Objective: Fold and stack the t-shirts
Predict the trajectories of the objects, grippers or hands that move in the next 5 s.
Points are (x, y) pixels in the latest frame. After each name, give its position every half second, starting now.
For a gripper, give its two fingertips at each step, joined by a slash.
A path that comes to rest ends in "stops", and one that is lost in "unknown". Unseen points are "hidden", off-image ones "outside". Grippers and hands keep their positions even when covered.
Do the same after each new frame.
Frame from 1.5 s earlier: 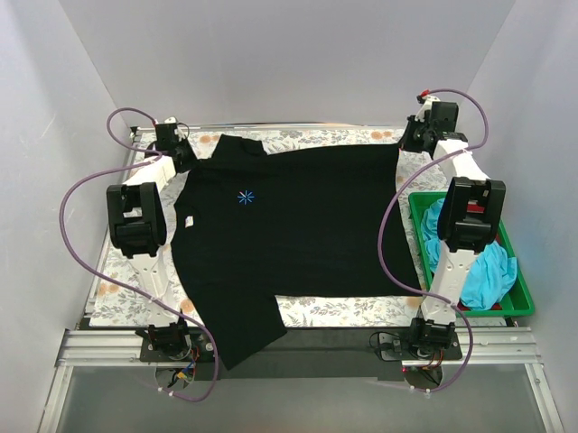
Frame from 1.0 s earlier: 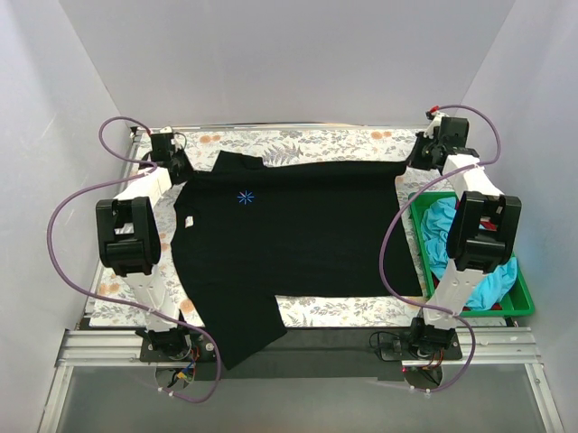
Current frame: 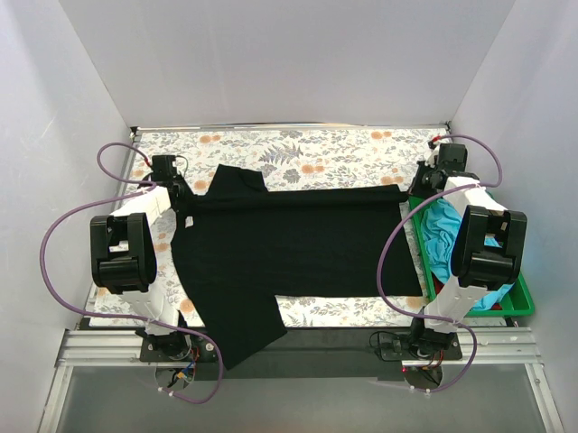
robot's left gripper: (190, 203)/(193, 201) (187, 212)/(196, 206) (173, 201)/(195, 182) (218, 188)/(240, 175) (238, 177)/(252, 170) (243, 179)/(246, 178) (237, 195)/(240, 193) (240, 256)/(252, 240) (194, 222)/(214, 200) (179, 240)/(201, 220) (177, 243)/(199, 224)
robot's right gripper: (408, 192)/(409, 192) (401, 199)/(405, 200) (388, 187)/(400, 189) (349, 203)/(360, 203) (336, 215)/(347, 214) (338, 217)/(350, 215) (339, 216)/(350, 214) (325, 224)/(336, 220) (264, 222)/(273, 216) (235, 223)/(244, 219) (229, 228)/(231, 227)

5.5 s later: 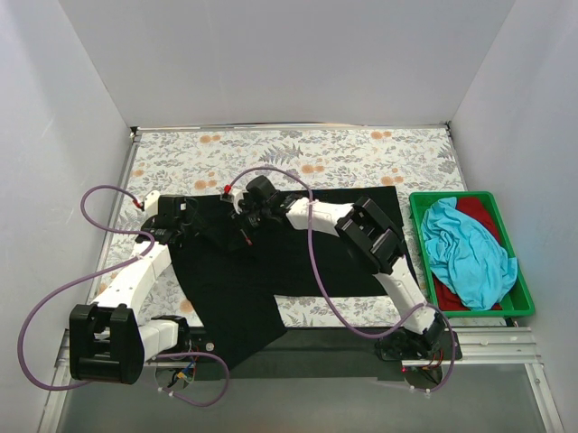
robot's left gripper: (175, 244)/(198, 224) (174, 244)/(196, 224) (200, 246)/(213, 235) (218, 256)/(225, 251) (217, 261)/(223, 257) (216, 261)/(222, 257) (215, 261)/(221, 257) (214, 262)/(220, 257) (192, 246)/(207, 233) (180, 209)/(190, 198) (175, 203)/(181, 194)
robot's right gripper: (228, 251)/(228, 250) (234, 272)/(237, 266) (258, 255)/(263, 248) (265, 264)/(272, 257) (259, 263)/(266, 256) (264, 257)/(264, 257) (271, 254)/(271, 253) (275, 260)/(276, 258) (309, 233)/(319, 224) (362, 198)/(374, 198) (374, 194)/(386, 195)

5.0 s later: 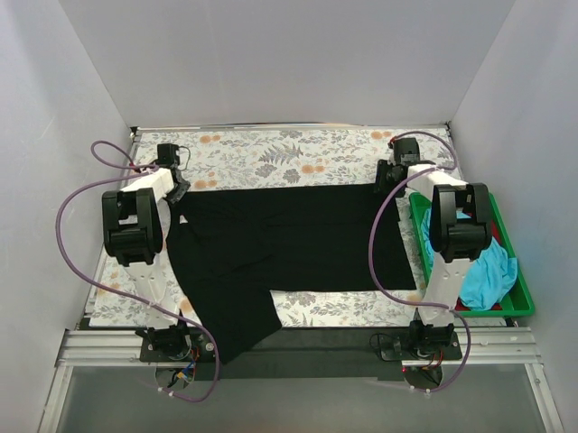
black t-shirt: (282, 251) (280, 233) (279, 222) (279, 222) (279, 222) (279, 222) (279, 222) (279, 222) (277, 226) (275, 216) (275, 206)
robot's left gripper: (175, 203)/(181, 194) (176, 179)/(188, 163) (161, 225)/(174, 206) (175, 265)/(187, 252) (185, 258)/(195, 247) (187, 256)/(189, 253) (185, 257)/(187, 254) (185, 257)/(187, 255) (182, 259)/(184, 256) (178, 239)/(180, 236) (176, 223)/(178, 220)
robot's right gripper: (374, 194)/(386, 195) (369, 166)/(383, 169) (362, 194)/(381, 197) (371, 233)/(390, 236) (378, 239)/(397, 241) (386, 245)/(402, 248) (395, 251)/(411, 254) (397, 250)/(399, 250) (400, 253)/(401, 253) (399, 224)/(400, 224) (397, 204)/(398, 204)

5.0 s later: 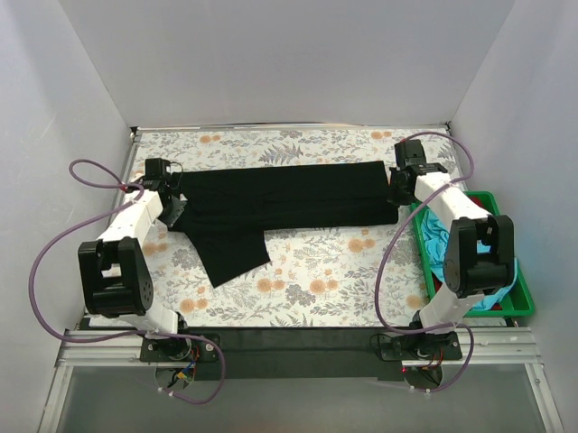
black t-shirt: (275, 206) (275, 204) (275, 203) (275, 203) (275, 203) (275, 203) (275, 203) (280, 198) stops
robot's left gripper: (176, 222)/(178, 219) (181, 215)/(183, 212) (181, 211)/(183, 209) (174, 214)/(186, 198) (192, 244)/(214, 225) (205, 268)/(221, 256) (211, 271)/(217, 267) (220, 227)/(224, 225) (230, 178)/(233, 177) (229, 164)/(232, 162) (226, 152)/(229, 150)
robot's right gripper: (396, 203)/(397, 203) (392, 207)/(393, 207) (392, 204)/(393, 204) (383, 202)/(396, 203) (337, 209)/(357, 206) (328, 241)/(347, 235) (327, 239)/(345, 233) (331, 243)/(349, 238) (337, 242)/(357, 237) (341, 243)/(361, 237) (355, 228)/(376, 224)

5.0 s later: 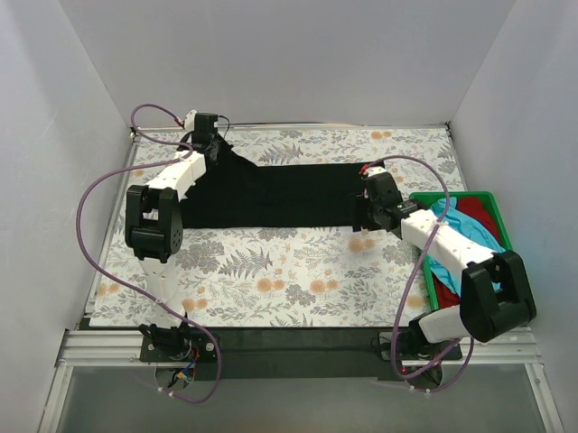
black t-shirt: (279, 194) (280, 195) (280, 195) (279, 196) (277, 198) (275, 200) (272, 202) (272, 202) (274, 210) (276, 218) (276, 221)
robot's left gripper: (226, 152)/(228, 150) (217, 164)/(230, 151) (182, 185)/(203, 168) (159, 217)/(175, 199) (169, 225)/(178, 214) (167, 232)/(169, 228) (157, 240)/(167, 217) (177, 232)/(185, 219) (170, 248)/(175, 235) (169, 218)/(187, 196) (200, 185)/(219, 176)
robot's right gripper: (357, 224)/(378, 221) (372, 197)/(391, 196) (367, 195)/(385, 193) (370, 197)/(386, 197) (370, 202)/(385, 201) (376, 197)/(391, 197) (368, 199)/(379, 201) (366, 215)/(375, 216) (373, 232)/(384, 234) (357, 230)/(373, 229) (335, 238)/(349, 234)

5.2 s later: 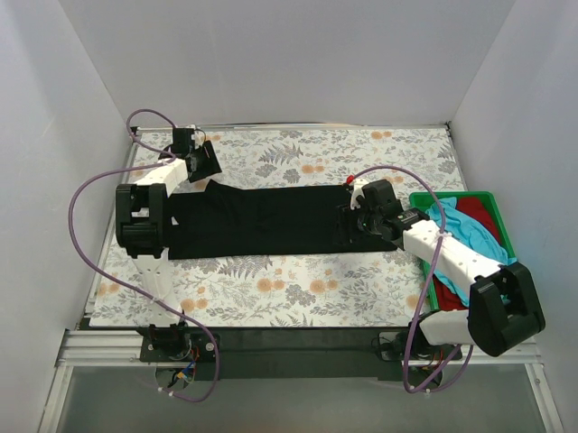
robot's left gripper: (205, 177)/(221, 171) (212, 181)/(219, 178) (212, 184)/(219, 181) (212, 184)/(217, 182) (215, 179)/(218, 179) (215, 187)/(218, 187) (216, 203)/(219, 203) (201, 218)/(218, 214) (233, 188)/(253, 193) (243, 182)/(255, 189) (248, 196)/(251, 198)
robot's right gripper: (333, 239)/(347, 235) (331, 241)/(345, 237) (330, 242)/(344, 238) (330, 244)/(344, 240) (329, 244)/(343, 240) (323, 242)/(335, 237) (284, 214)/(294, 209) (285, 223)/(295, 217) (300, 229)/(311, 221) (309, 237)/(320, 230) (310, 238)/(321, 231)

